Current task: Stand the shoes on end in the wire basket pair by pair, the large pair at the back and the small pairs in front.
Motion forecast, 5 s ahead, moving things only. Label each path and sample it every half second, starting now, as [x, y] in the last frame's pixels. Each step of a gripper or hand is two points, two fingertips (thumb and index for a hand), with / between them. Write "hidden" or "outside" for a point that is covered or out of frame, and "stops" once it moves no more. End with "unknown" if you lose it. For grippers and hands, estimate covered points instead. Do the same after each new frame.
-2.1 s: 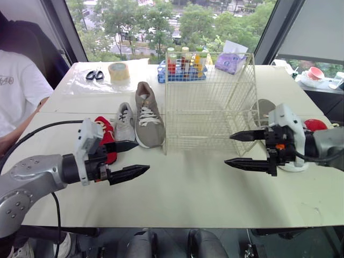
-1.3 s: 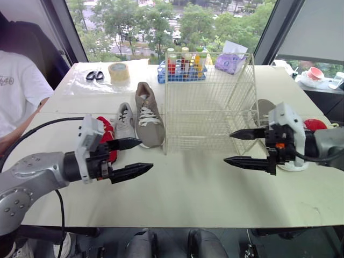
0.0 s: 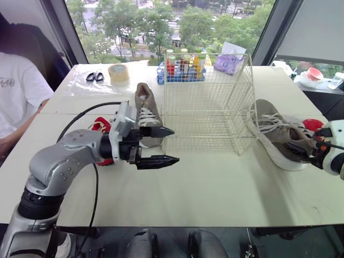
large taupe sneaker: [281, 137] [277, 136] [279, 102] [253, 39] [182, 74] [182, 74] [190, 62] [189, 41] [190, 42] [205, 34] [220, 27]
small red shoe: [319, 138] [318, 137] [318, 137] [318, 135] [320, 137] [320, 137] [320, 137] [316, 134] stops
left gripper: [175, 132]/[180, 159] [174, 132]/[179, 159] [171, 108]/[177, 133] [159, 75]/[165, 91] [139, 69]/[142, 67] [140, 73]/[144, 71] [139, 74]/[142, 71] [139, 64]/[141, 60] [142, 64]/[145, 60] [142, 72]/[147, 70] [142, 80]/[149, 80]
right gripper: [297, 131]/[284, 145] [296, 135]/[291, 141] [301, 109]/[296, 111] [296, 37]/[284, 45] [228, 68]/[225, 78] [240, 73]/[234, 83] [272, 81]/[260, 89] [210, 64]/[203, 63] [203, 48]/[198, 45] [219, 32]/[214, 30] [235, 16]/[231, 15]

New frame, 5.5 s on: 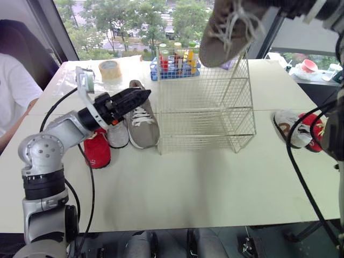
large taupe sneaker: [235, 19] [236, 38] [237, 41] [240, 42] [240, 49] [243, 53] [253, 56] [246, 64] [247, 64] [252, 65] [252, 65]
large taupe sneaker: [142, 117] [142, 117] [142, 117] [143, 117] [144, 117] [144, 117] [145, 117] [145, 117] [145, 116] [148, 115] [150, 114]
small white sneaker: [293, 129] [294, 129] [293, 129] [293, 129] [295, 130] [295, 130] [295, 130] [295, 130] [296, 130] [300, 133] [300, 133]
small red shoe: [313, 132] [314, 132] [313, 132] [314, 132] [316, 133] [316, 133] [316, 133] [316, 133] [317, 134] [322, 137] hidden
cream wire basket: [205, 102] [206, 101] [205, 100] [206, 101] [207, 102] [209, 102] [217, 102] [217, 102] [217, 102] [221, 102] [221, 102]
left gripper: [141, 88]/[151, 90] [142, 90]/[152, 94] [143, 89]/[154, 94] [146, 89]/[158, 94] [148, 90]/[160, 95] [151, 91]/[163, 95] [154, 92]/[166, 96] [150, 91]/[164, 95] [132, 90]/[150, 92] [134, 104]/[146, 106] [143, 102]/[154, 105]
right gripper: [250, 0]/[247, 0] [233, 35]/[227, 42] [232, 48]/[225, 56] [236, 42]/[230, 48] [237, 53]/[230, 60] [243, 55]/[236, 65] [260, 51]/[250, 65] [273, 50]/[259, 74] [260, 61]/[251, 87] [210, 104]/[203, 135] [208, 105]/[198, 136]

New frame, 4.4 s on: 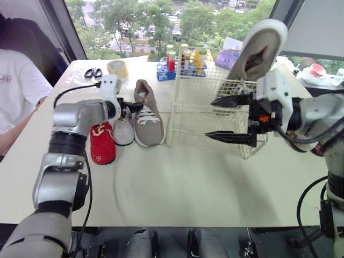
large taupe sneaker: [252, 64] [251, 65] [253, 65] [255, 65] [258, 65] [261, 66] [259, 66] [258, 66] [256, 65] [252, 66] [248, 69]
large taupe sneaker: [148, 116] [149, 114] [151, 101] [151, 50] [195, 27] [208, 9] [205, 22] [200, 20] [192, 15] [191, 18] [194, 28]
left gripper: [131, 105]/[144, 106] [142, 102]/[154, 105] [145, 90]/[150, 93] [142, 35]/[148, 37] [180, 7]/[191, 6] [194, 0]/[205, 0] [202, 0]/[213, 0] [192, 0]/[203, 0] [170, 0]/[182, 0] [167, 4]/[178, 6] [175, 11]/[187, 16]
right gripper: [210, 103]/[205, 134] [208, 105]/[198, 136] [209, 104]/[198, 134] [217, 107]/[204, 135] [217, 106]/[202, 134] [214, 110]/[198, 136] [210, 116]/[196, 142] [217, 122]/[206, 145] [209, 128]/[204, 139] [205, 135]/[202, 141] [202, 140]/[200, 147]

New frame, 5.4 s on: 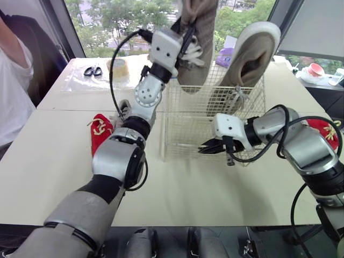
large taupe sneaker: [196, 37] [207, 47] [207, 60] [206, 73] stops
small white sneaker: hidden hidden hidden [300, 133] [296, 131] [296, 131] [303, 113] [310, 67] [247, 43] [192, 86] [180, 97]
left gripper: [182, 16]/[195, 24] [174, 41]/[199, 58] [162, 84]/[180, 101] [151, 127]/[161, 144] [170, 140]/[178, 161] [173, 134]/[183, 155] [173, 127]/[182, 147] [173, 114]/[182, 132] [173, 93]/[178, 105] [163, 88]/[167, 89] [159, 93]/[163, 92]
right gripper: [200, 145]/[198, 152] [195, 130]/[195, 161] [236, 115]/[225, 140] [278, 99]/[256, 119] [318, 118]/[297, 130] [304, 124]/[290, 135] [310, 114]/[304, 124] [323, 71]/[320, 77] [273, 48]/[270, 56] [215, 90]/[216, 97] [202, 96]/[205, 104]

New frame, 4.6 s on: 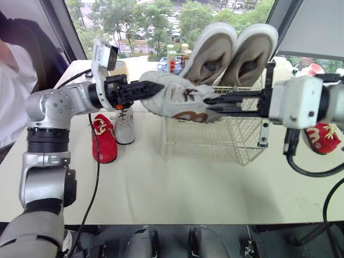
small white sneaker: [182, 97] [179, 97] [192, 96] [195, 95] [211, 89] [240, 90] [241, 104] [239, 110] [240, 111] [243, 111] [244, 112]
small white sneaker: [125, 123] [125, 123] [125, 123] [125, 123] [125, 123] [124, 123] [122, 123] [122, 123] [123, 123] [125, 122] [135, 100]
left gripper: [160, 87]/[164, 86] [159, 94]/[162, 94] [168, 98]/[171, 96] [173, 98]/[176, 96] [167, 107]/[173, 109] [159, 119]/[170, 128] [159, 118]/[170, 130] [142, 108]/[158, 118] [119, 99]/[137, 103] [121, 113]/[131, 115] [132, 97]/[138, 98]
right gripper: [204, 101]/[206, 108] [202, 95]/[204, 103] [244, 105]/[235, 117] [206, 98]/[198, 101] [213, 83]/[208, 85] [241, 84]/[234, 91] [242, 93]/[237, 112] [243, 84]/[240, 116] [233, 88]/[230, 126] [207, 112]/[208, 149] [207, 109]/[206, 146]
hand on the left: outside outside [11, 47]/[3, 41] [16, 46]/[10, 38] [24, 47]/[14, 38] [23, 46]/[11, 37] [21, 45]/[9, 35] [23, 43]/[10, 33] [24, 40]/[11, 29] [27, 39]/[13, 27] [29, 41]/[18, 30]

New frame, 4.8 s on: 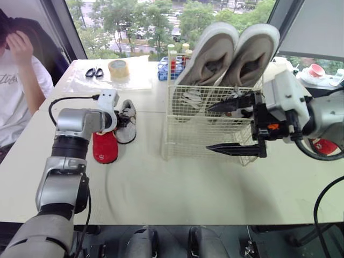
large taupe sneaker: [243, 72] [245, 73] [246, 73] [245, 76] [243, 82] [241, 88] [237, 90] [230, 91] [228, 88] [229, 85] [230, 81]
large taupe sneaker: [205, 71] [206, 72] [207, 72] [207, 75] [207, 81] [207, 88] [204, 90] [197, 90] [194, 88] [194, 85] [194, 82]
small white sneaker: [243, 111] [244, 112] [245, 112] [245, 114] [243, 118] [242, 121] [239, 122] [233, 121] [230, 119] [231, 116] [233, 114]
small white sneaker: [126, 122] [148, 67] [172, 48] [187, 78] [187, 95] [187, 112] [185, 116] [179, 116] [176, 115] [176, 112] [176, 110]
small red shoe: [322, 135] [323, 136] [324, 137] [323, 139] [323, 143] [322, 147] [315, 146] [309, 143] [305, 133] [304, 119] [294, 93]
cream wire basket: [214, 109] [215, 110] [216, 110] [216, 112] [216, 117] [216, 122] [214, 123] [209, 123] [206, 121] [206, 118] [206, 116]
left gripper: [124, 117]/[130, 120] [144, 66]/[150, 66] [165, 51]/[172, 52] [174, 78]/[184, 85] [164, 84]/[179, 96] [154, 90]/[174, 107] [157, 132]/[167, 153] [167, 155]/[171, 180] [169, 150]/[175, 175] [169, 141]/[176, 165] [169, 128]/[177, 149]
right gripper: [206, 110]/[206, 147] [208, 109]/[206, 145] [214, 120]/[209, 152] [223, 138]/[215, 164] [231, 137]/[222, 161] [239, 136]/[228, 158] [294, 132]/[276, 139] [318, 131]/[302, 138] [314, 123]/[305, 135] [312, 114]/[305, 125] [308, 95]/[302, 104]
hand on the left: [28, 41]/[17, 31] [29, 40]/[19, 30] [30, 40]/[21, 28] [35, 43]/[25, 30] [44, 52]/[35, 39] [53, 61]/[44, 48] [53, 65]/[46, 54] [46, 69]/[39, 59] [42, 69]/[35, 60] [42, 67]/[35, 58] [43, 65]/[35, 55]

